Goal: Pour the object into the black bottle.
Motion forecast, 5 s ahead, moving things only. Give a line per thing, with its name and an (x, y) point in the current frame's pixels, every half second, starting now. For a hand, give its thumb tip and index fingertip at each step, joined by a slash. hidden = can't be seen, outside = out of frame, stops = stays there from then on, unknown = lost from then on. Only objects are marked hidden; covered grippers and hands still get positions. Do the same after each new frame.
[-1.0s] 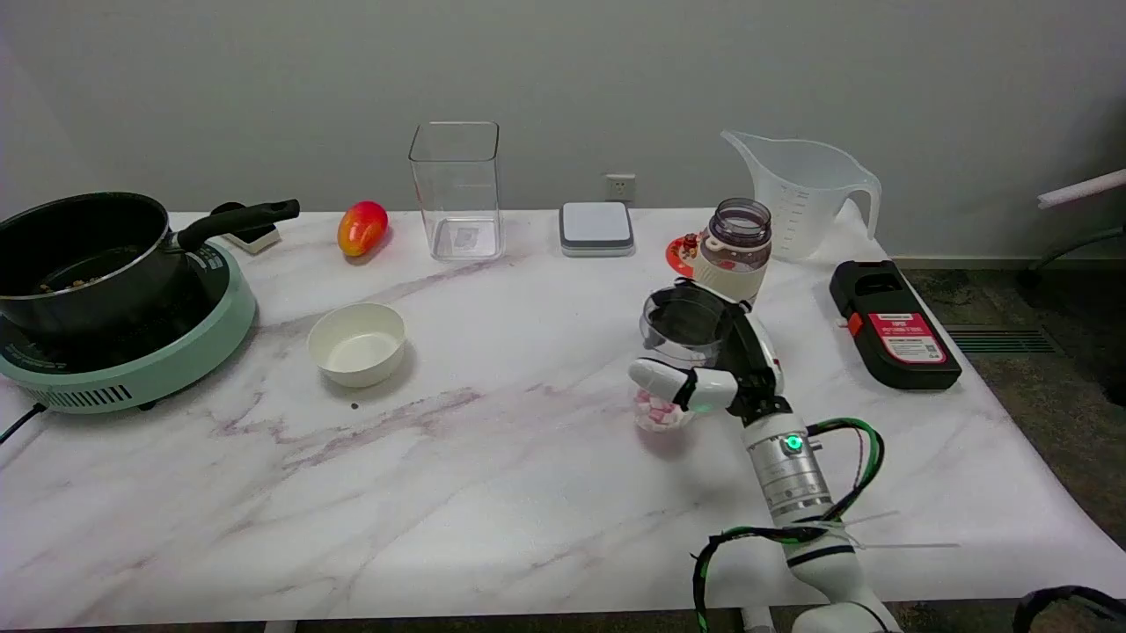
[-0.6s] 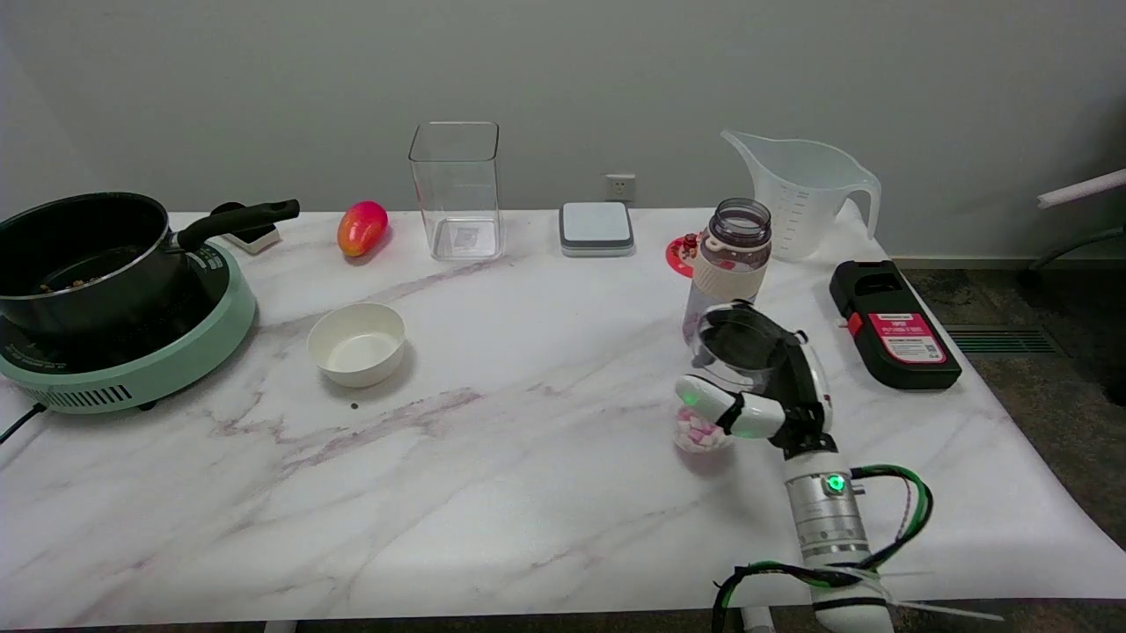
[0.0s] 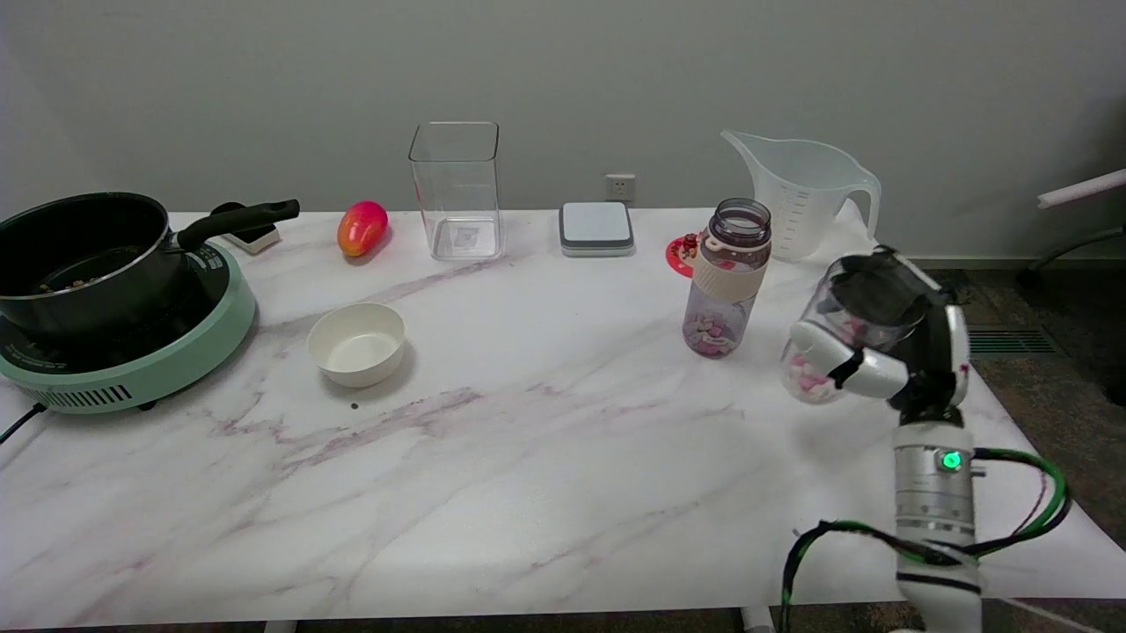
clear plastic cup: (839, 331) (892, 239) (904, 179) (911, 167) (901, 156) (853, 137) (832, 128) (838, 133) (841, 137) (839, 141) (835, 144)
small pink and white pieces: (811, 375) (873, 292) (925, 220) (949, 201) (943, 186) (894, 167) (873, 155) stops
five-fingered robot hand: (795, 332)/(838, 276) (836, 246)/(878, 183) (850, 209)/(871, 142) (856, 205)/(868, 135) (851, 195)/(846, 123) (802, 186)/(795, 109) (783, 183)/(774, 100) (789, 190)/(776, 103) (793, 197)/(774, 109) (791, 207)/(767, 120) (786, 215)/(761, 129)

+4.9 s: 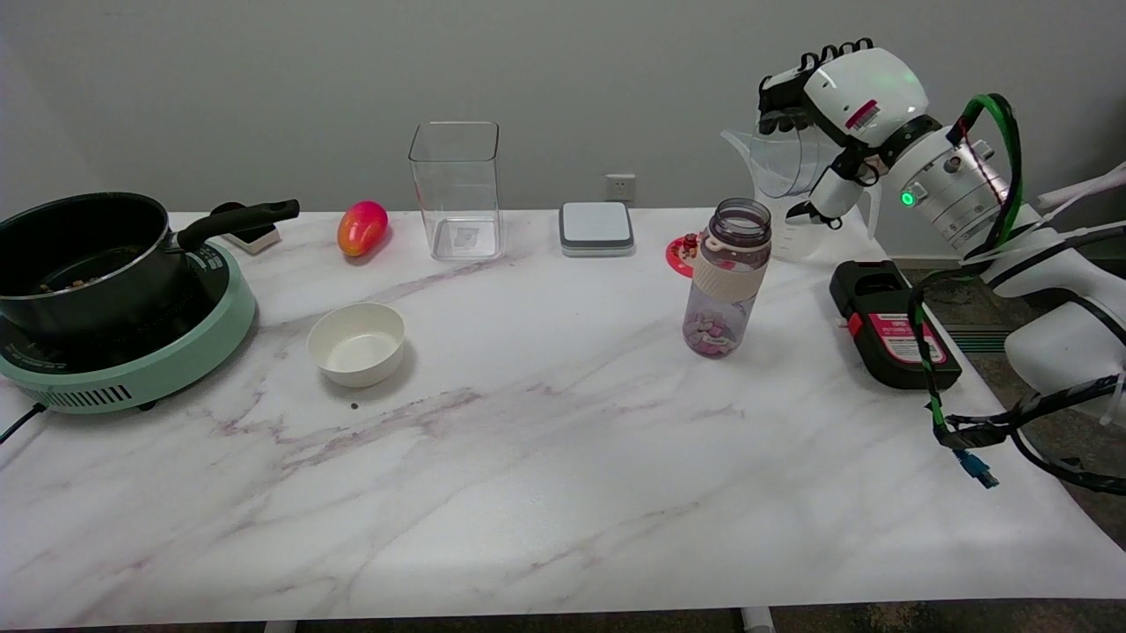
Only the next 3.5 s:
small pink and white pieces: (873, 155) hidden hidden hidden (800, 178) (790, 184) (796, 180) (783, 185)

